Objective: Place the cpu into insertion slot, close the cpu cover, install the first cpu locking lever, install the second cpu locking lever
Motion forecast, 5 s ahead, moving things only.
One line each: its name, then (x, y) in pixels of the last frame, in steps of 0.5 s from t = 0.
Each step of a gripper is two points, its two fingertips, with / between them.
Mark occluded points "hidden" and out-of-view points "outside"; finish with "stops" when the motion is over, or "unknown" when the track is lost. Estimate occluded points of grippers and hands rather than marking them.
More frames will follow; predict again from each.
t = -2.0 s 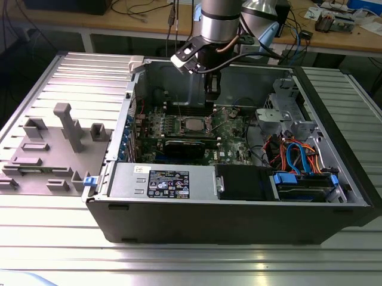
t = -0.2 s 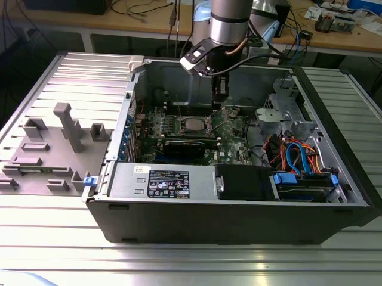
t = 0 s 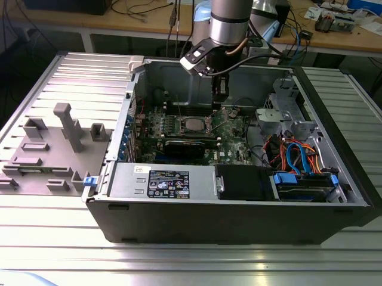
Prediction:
gripper: (216, 109)/(216, 109) (216, 109)/(216, 109) (217, 109)/(217, 109) (220, 109)/(220, 109) (223, 109)/(223, 109) (227, 110)/(227, 109) (233, 111)/(233, 111) (236, 113)/(236, 113) (236, 116)/(236, 116) stops

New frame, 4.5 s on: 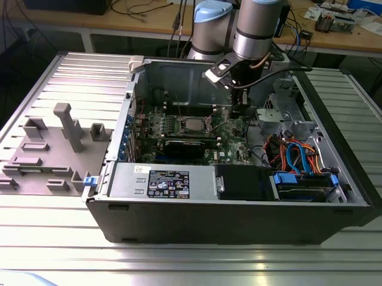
gripper: (235, 117)/(235, 117) (234, 117)/(234, 117) (234, 117)/(234, 117) (233, 117)/(233, 117) (230, 117)/(230, 117) (228, 117)/(228, 116) stops

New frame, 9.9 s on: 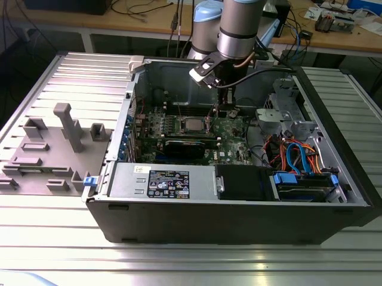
metal CPU socket cover: (211, 117) (211, 117) (211, 117) (210, 116) (209, 116) (207, 117) (198, 122) (195, 124) stops
gripper: (222, 116)/(222, 116) (221, 116)/(221, 116) (220, 116)/(220, 116) (219, 116)/(219, 116) (217, 116)/(217, 116) (216, 116)/(216, 116) (213, 116)/(213, 116) (211, 116)/(211, 116) (206, 117)/(206, 117) (200, 120)/(200, 120) (199, 120)/(199, 120)

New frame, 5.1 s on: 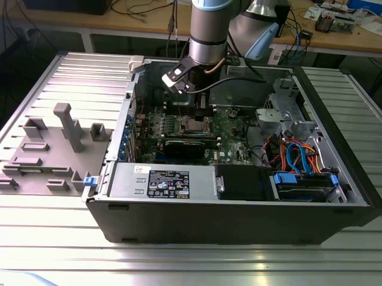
gripper: (199, 120)/(199, 120) (199, 120)/(199, 120) (198, 120)/(198, 120) (194, 120)/(194, 120) (188, 121)/(188, 121) (187, 123)/(187, 123) stops

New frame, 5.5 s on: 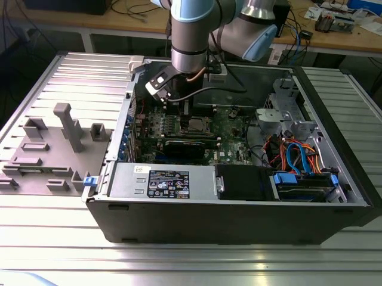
gripper: (184, 126)/(184, 126) (184, 126)/(184, 125) (184, 123)/(184, 123) (192, 123)/(192, 123) (193, 123)/(193, 123) (193, 123)/(193, 123) (193, 123)/(193, 123) (194, 120)/(194, 120) stops

